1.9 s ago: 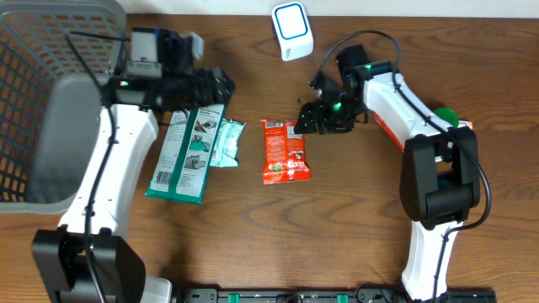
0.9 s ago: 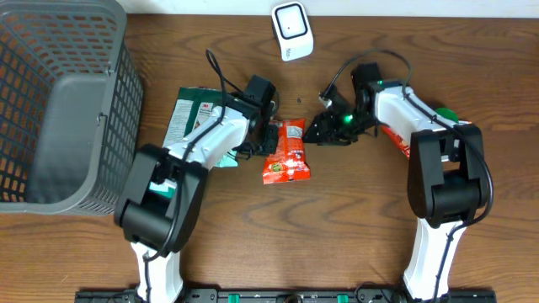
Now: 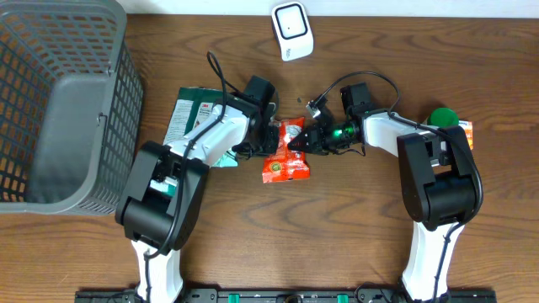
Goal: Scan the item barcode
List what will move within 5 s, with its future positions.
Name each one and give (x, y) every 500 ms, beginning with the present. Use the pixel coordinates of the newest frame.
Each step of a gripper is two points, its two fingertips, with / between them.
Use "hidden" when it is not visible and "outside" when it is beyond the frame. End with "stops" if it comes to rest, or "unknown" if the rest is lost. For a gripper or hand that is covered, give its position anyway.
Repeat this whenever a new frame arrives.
red snack pouch: (285, 150) (286, 148) (328, 96) hidden hidden (324, 4) (322, 13) (319, 23) (318, 20) (316, 17) (311, 15)
robot's left gripper: (262, 152)/(269, 152) (222, 101)/(247, 100) (158, 96)/(187, 90) (138, 99)/(177, 86) stops
robot's right gripper: (289, 147)/(293, 148) (292, 142)/(292, 142) (334, 87)/(334, 87) (340, 23)/(340, 23) (315, 2)/(315, 2) outside (313, 15)/(313, 15) (311, 27)/(311, 27) (315, 12)/(315, 11) outside (308, 24)/(308, 24)

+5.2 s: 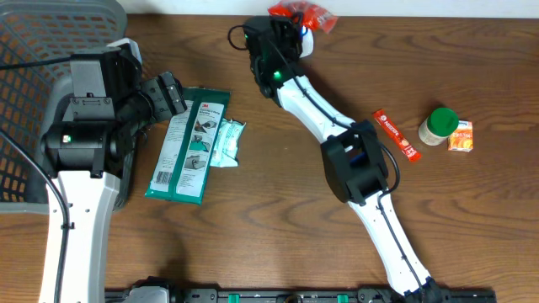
red snack pouch: (303, 14) (309, 26) (377, 66) (380, 106) (382, 131) (384, 131) (391, 131) (403, 130) stops
thin red stick sachet: (397, 135) (397, 135) (397, 135) (397, 135) (397, 135) (397, 135) (399, 135) (414, 133) stops
robot's left gripper: (137, 99)/(177, 86) (137, 99)/(177, 86) (137, 99)/(177, 86) (137, 99)/(177, 86) (137, 99)/(177, 86) (137, 99)/(177, 86) (137, 99)/(177, 86) (134, 79)/(175, 66) (165, 132)/(178, 128) (175, 147)/(187, 143) (177, 146)/(188, 142)
robot's right gripper: (301, 15)/(301, 15) (305, 27)/(305, 27) (379, 65)/(379, 64) (376, 113)/(376, 113) (368, 109)/(405, 105) (332, 115)/(345, 113) (354, 131)/(367, 129) (347, 114)/(382, 114) (294, 109)/(323, 110) (236, 128)/(261, 126) (220, 128)/(241, 126)

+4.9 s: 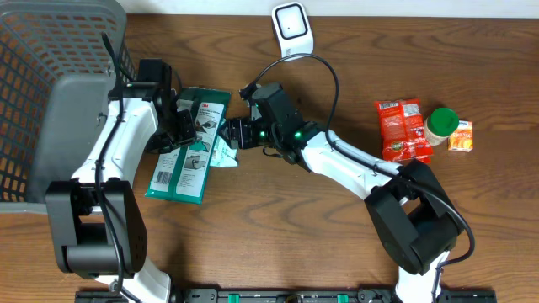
small mint-green wipes packet: (227, 143) (227, 143) (228, 143) (282, 144) (281, 137) (279, 131) (275, 129) (276, 127) (277, 126) (276, 127) (306, 89)
robot's left gripper: (177, 146)/(188, 142) (177, 146)/(188, 142) (176, 145)/(188, 142) (201, 138)/(213, 133) (240, 124)/(257, 120) (254, 121)/(270, 119) (267, 117)/(271, 116) (269, 112)/(271, 111) (270, 111)/(271, 110) (257, 99)/(268, 92) (186, 90)/(205, 80)
robot's right gripper: (219, 130)/(242, 127) (219, 138)/(243, 137) (230, 139)/(233, 139) (287, 139)/(287, 139) (292, 130)/(292, 130) (285, 120)/(285, 120) (277, 122)/(279, 122) (285, 122)/(287, 120) (285, 125)/(283, 124) (283, 125)/(283, 125) (315, 104)/(315, 104)

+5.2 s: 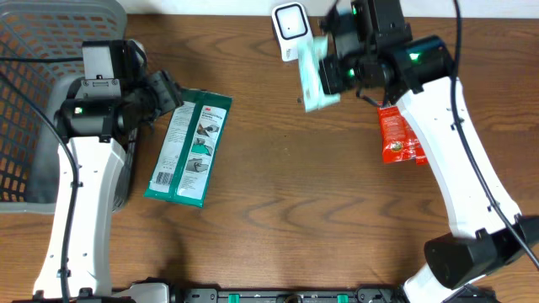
small mint-green wipes packet: (318, 73) hidden hidden (277, 10) (274, 11) (299, 47) (328, 86) (339, 101) (340, 101) (350, 102) (363, 97)
robot's left gripper: (151, 102)/(175, 90) (136, 117)/(172, 101) (136, 118)/(172, 102) (136, 118)/(172, 102) (136, 118)/(172, 102) (136, 118)/(172, 102) (135, 118)/(171, 102) (135, 118)/(171, 102) (135, 118)/(171, 102) (135, 118)/(171, 102) (142, 116)/(164, 106)
robot's right gripper: (322, 64)/(322, 64) outside outside (276, 15)/(276, 15) (273, 19)/(273, 19) (275, 10)/(275, 10) (354, 56)/(354, 56) (338, 88)/(366, 87) (307, 88)/(322, 88) (340, 110)/(352, 111) (315, 93)/(340, 94)

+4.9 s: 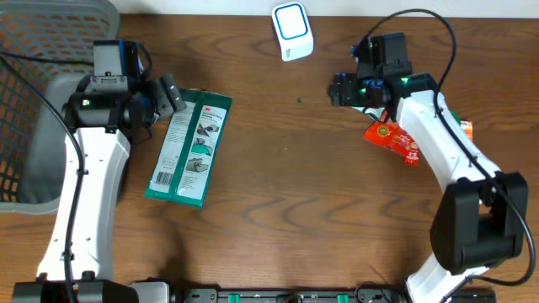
large green and white 3M package: (190, 147) (190, 147) (195, 146) (241, 156) (242, 157) (247, 151) (247, 151) (245, 153) (244, 154) (261, 146) (293, 114)
robot's left gripper: (135, 114)/(172, 98) (156, 132)/(158, 132) (177, 146)/(178, 145) (221, 152)/(223, 151) (225, 154)/(227, 153) (224, 159)/(226, 158) (224, 158)/(227, 157) (224, 158)/(227, 157) (224, 157)/(228, 157) (195, 124)/(216, 119) (154, 116)/(182, 106)
robot's right gripper: (327, 90)/(351, 91) (282, 116)/(305, 117) (271, 129)/(293, 131) (265, 139)/(283, 142) (244, 159)/(261, 164) (243, 148)/(263, 150) (244, 153)/(265, 152) (241, 158)/(258, 156) (247, 161)/(247, 161) (263, 151)/(263, 151) (293, 125)/(293, 125)

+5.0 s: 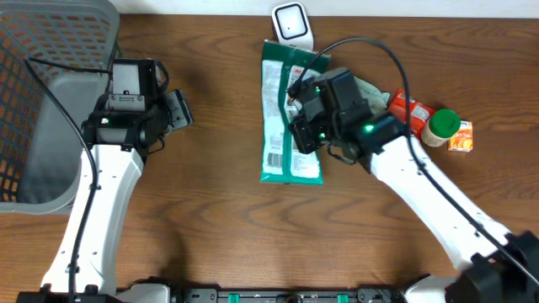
large green and white 3M package: (293, 114) (321, 66) hidden hidden (298, 5) (287, 11) (282, 15) (285, 19) hidden (355, 77) (346, 111)
robot's right gripper: (293, 125)/(293, 125) (320, 69)/(320, 69) (317, 20)/(317, 20) outside outside (272, 7)/(272, 7) (268, 20)/(268, 20) (270, 19)/(270, 19) (290, 8)/(290, 8) (349, 66)/(349, 66) (342, 116)/(342, 116)

